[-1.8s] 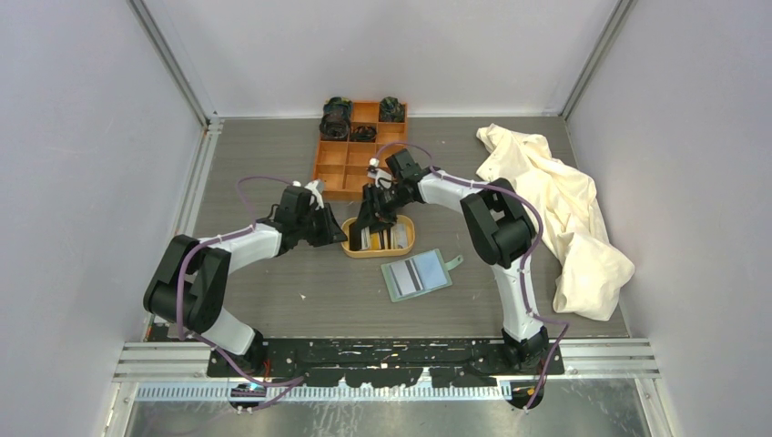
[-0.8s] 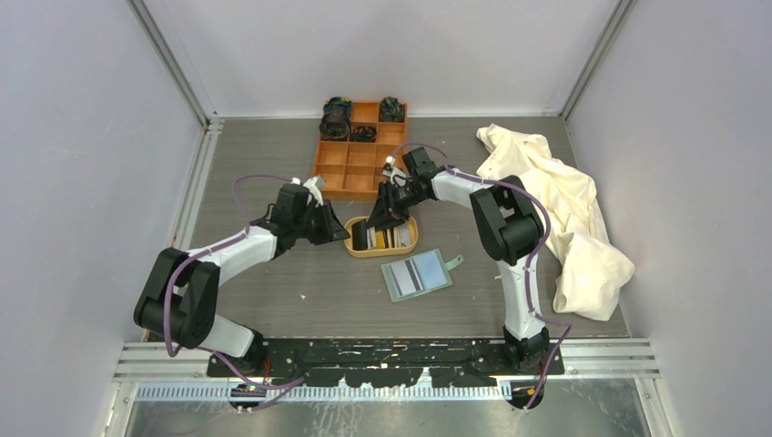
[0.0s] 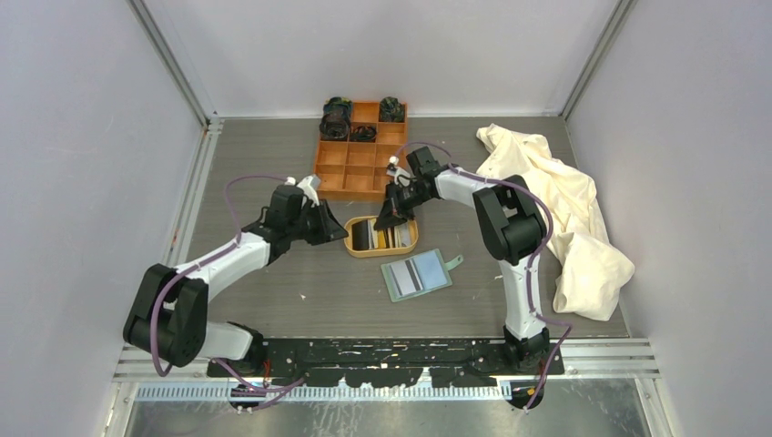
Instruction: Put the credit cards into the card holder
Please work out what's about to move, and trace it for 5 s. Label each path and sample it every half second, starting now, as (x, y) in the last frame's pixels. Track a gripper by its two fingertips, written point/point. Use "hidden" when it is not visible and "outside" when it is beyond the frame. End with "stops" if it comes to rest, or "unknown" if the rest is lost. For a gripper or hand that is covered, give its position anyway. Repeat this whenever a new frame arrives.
orange credit card: (380, 235) (381, 231) (384, 228) (386, 235) (383, 243) (377, 248) (374, 241) (375, 244) (378, 249) (380, 260) (384, 276)
robot's left gripper: (344, 234)/(347, 233) (338, 233)/(346, 232) (336, 239)/(349, 236) (356, 249)/(363, 253) (364, 246)/(372, 249) (376, 240)/(376, 240) (373, 232)/(373, 233) (365, 235)/(366, 238) (370, 240)/(370, 241) (372, 245)/(372, 245) (375, 273)/(375, 273)
robot's right gripper: (376, 228)/(376, 229) (383, 217)/(383, 218) (392, 217)/(392, 217) (393, 228)/(393, 228) (389, 232)/(389, 232) (385, 241)/(387, 240) (380, 251)/(380, 250) (382, 257)/(382, 257) (383, 259)/(383, 259) (402, 247)/(406, 232) (452, 276)/(449, 243)

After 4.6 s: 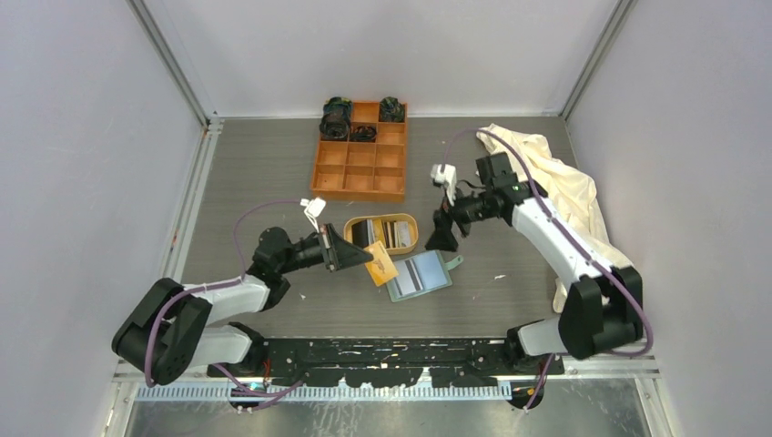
orange credit card: (380, 263) (386, 280) (393, 283) (395, 282) (388, 281) (371, 280) (366, 286) (386, 277) (393, 276) (398, 278) (400, 281)
oval orange tray of cards: (381, 235) (381, 235) (381, 235) (381, 235) (381, 235) (381, 235) (337, 225) stops
robot's left gripper: (373, 256)/(373, 256) (378, 275)/(378, 275) (388, 278)/(388, 278) (387, 276)/(388, 276) (383, 273)/(383, 273) (364, 273)/(364, 273) (359, 279)/(359, 279) (379, 270)/(379, 270) (390, 264)/(391, 264) (391, 268)/(392, 268) (394, 271)/(395, 271)
robot's right gripper: (425, 247)/(432, 223) (453, 275)/(447, 243) (451, 277)/(438, 249) (441, 288)/(424, 262) (441, 269)/(434, 243) (423, 251)/(425, 240) (374, 233)/(378, 223) (429, 251)/(433, 219) (438, 292)/(428, 260) stops

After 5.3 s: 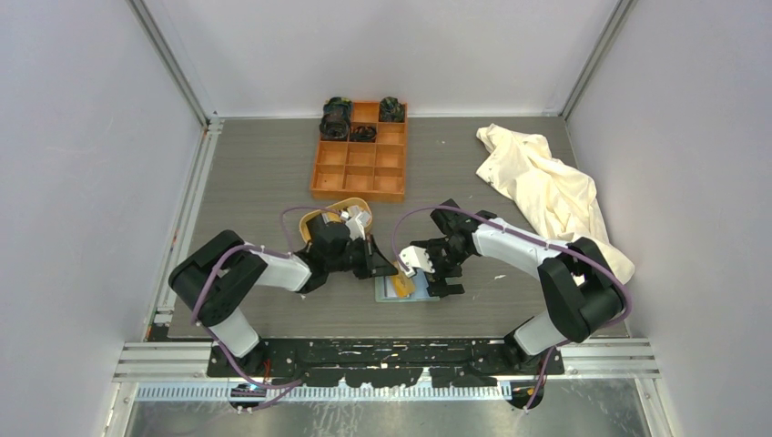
orange credit card: (402, 282) (404, 285) (406, 286) (408, 286) (410, 286) (409, 287) (411, 287) (412, 287) (412, 287) (414, 287) (420, 287)
robot's left gripper: (397, 271)/(397, 271) (399, 275)/(400, 275) (403, 277)/(404, 276) (405, 277)/(405, 277) (408, 277)/(408, 276) (404, 279)/(405, 279) (407, 278)/(408, 278) stops
robot's right gripper: (440, 295)/(428, 264) (440, 295)/(428, 264) (439, 295)/(427, 264) (438, 297)/(426, 266) (438, 297)/(425, 266) (438, 297)/(425, 267) (437, 298)/(424, 268) (432, 297)/(419, 266) (396, 290)/(395, 289) (399, 283)/(399, 282) (409, 285)/(409, 284)

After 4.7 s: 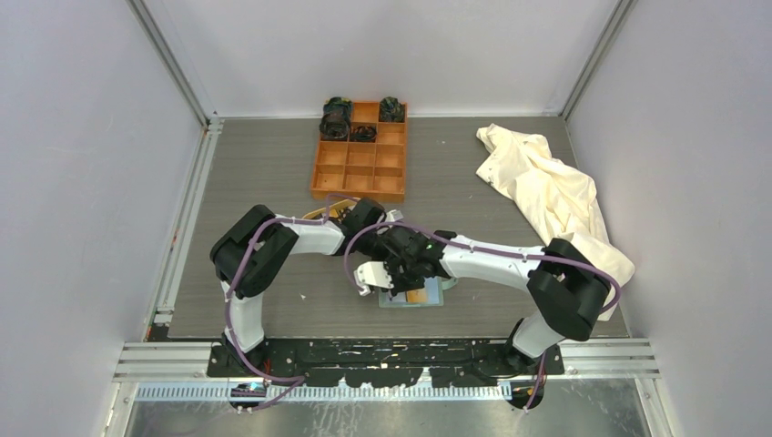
orange credit card: (416, 287) (423, 287) (422, 286) (422, 286) (423, 286) (423, 286) (423, 286) (423, 286) (431, 286) (434, 280) (432, 278)
green and blue card holder: (410, 287) (410, 287) (410, 287) (410, 287) (410, 287) (410, 287) (410, 287) (410, 287) (422, 287) (425, 282) (427, 280)
robot's left gripper: (409, 280)/(413, 279) (409, 280)/(413, 278) (405, 274)/(409, 273) (409, 279)/(410, 279) (415, 280)/(415, 280) (411, 277)/(414, 277) (374, 269)/(392, 274) (374, 287)/(387, 287) (390, 290)/(401, 290) (396, 286)/(408, 285) (389, 274)/(403, 274)
robot's right gripper: (402, 284)/(401, 283) (420, 283)/(420, 282) (422, 278)/(421, 272) (440, 287)/(441, 282) (439, 285)/(440, 280) (436, 275)/(439, 270) (425, 271)/(432, 269) (430, 267)/(439, 266) (432, 274)/(438, 275) (427, 259)/(433, 260) (430, 261)/(435, 264)

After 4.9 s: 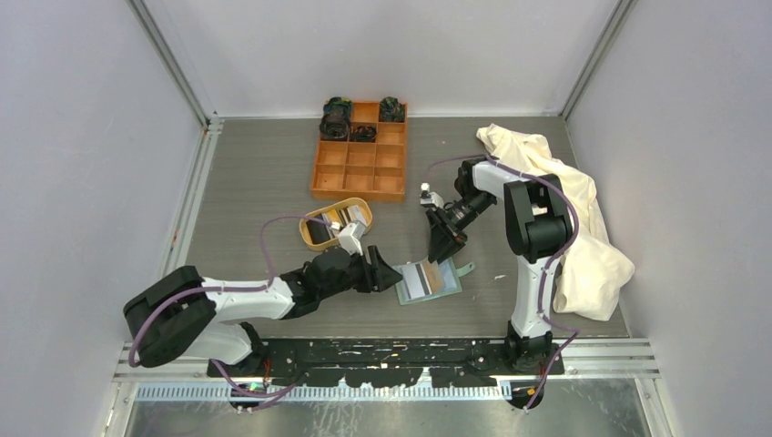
orange credit card: (433, 278) (428, 279) hidden hidden (423, 279) (422, 279) (419, 278) stops
robot's left gripper: (388, 275)/(401, 275) (406, 280)/(423, 281) (419, 277)/(436, 278) (419, 279)/(435, 279) (415, 280)/(427, 280) (405, 280)/(409, 280) (400, 284)/(403, 284) (361, 265)/(378, 267) (306, 239)/(326, 234) (311, 230)/(325, 226) (285, 248)/(307, 238)
robot's right gripper: (430, 261)/(436, 263) (427, 262)/(431, 265) (423, 264)/(426, 266) (423, 265)/(426, 267) (428, 263)/(433, 264) (435, 251)/(439, 247) (429, 281)/(430, 277) (423, 270)/(424, 264) (410, 247)/(420, 221) (366, 207)/(380, 199) (335, 216)/(346, 213)

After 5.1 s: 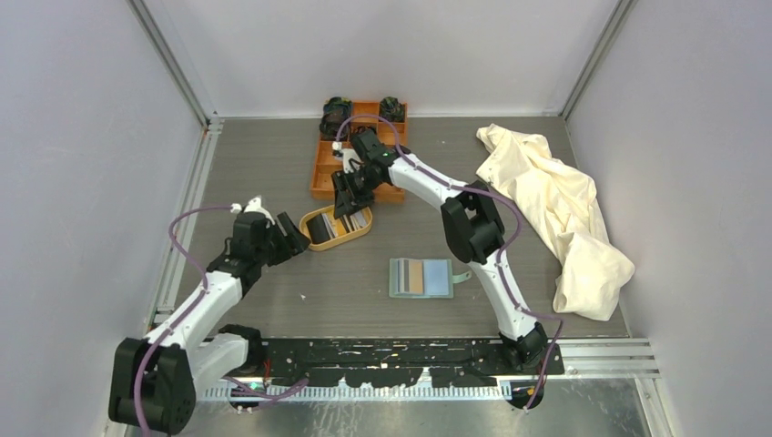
robot's left gripper: (290, 249)/(308, 240) (301, 242)/(314, 235) (309, 238)/(315, 235) (311, 237)/(317, 234) (312, 238)/(318, 234) stops
robot's right gripper: (335, 217)/(347, 214) (333, 222)/(343, 221) (329, 223)/(338, 223) (326, 222)/(335, 224) (319, 219)/(327, 222) (322, 224)/(334, 227) (328, 222)/(336, 224) (332, 222)/(340, 225) (334, 220)/(341, 223) (338, 217)/(344, 220) (343, 216)/(346, 218)

